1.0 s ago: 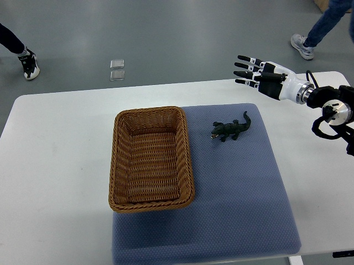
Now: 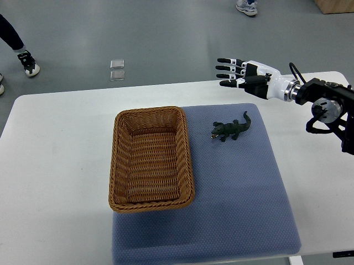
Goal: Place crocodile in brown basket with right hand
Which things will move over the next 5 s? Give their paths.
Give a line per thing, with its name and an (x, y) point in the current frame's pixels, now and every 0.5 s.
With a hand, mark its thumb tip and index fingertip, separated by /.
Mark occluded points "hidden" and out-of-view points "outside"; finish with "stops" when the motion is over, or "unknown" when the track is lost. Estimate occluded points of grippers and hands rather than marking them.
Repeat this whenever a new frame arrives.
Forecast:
dark green toy crocodile: (231, 128) (231, 128) (231, 128) (231, 128) (231, 128) (231, 128) (231, 128) (232, 128) (232, 124) (229, 111) (214, 96)
white and black five-fingered robot hand: (240, 84)/(218, 60) (216, 103)/(203, 69) (235, 126)/(201, 101) (232, 134)/(199, 109) (230, 139)/(199, 115) (230, 140)/(203, 116) (231, 141)/(207, 119) (234, 138)/(215, 125) (234, 133)/(215, 121) (229, 120)/(211, 107) (214, 104)/(193, 92)

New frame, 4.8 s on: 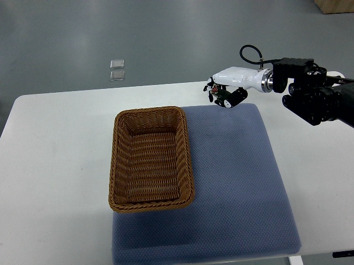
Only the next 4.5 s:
dark green toy crocodile: (226, 94) (198, 98) (170, 101) (149, 121) (144, 146) (144, 171) (144, 181) stops
white and black five-fingered robot hand: (225, 103)/(205, 89) (199, 107)/(175, 95) (173, 110)/(144, 100) (151, 131)/(119, 123) (148, 155)/(108, 138) (152, 146)/(107, 121) (155, 125)/(118, 91) (181, 110)/(152, 75) (220, 96)/(198, 68) (251, 84)/(235, 62)

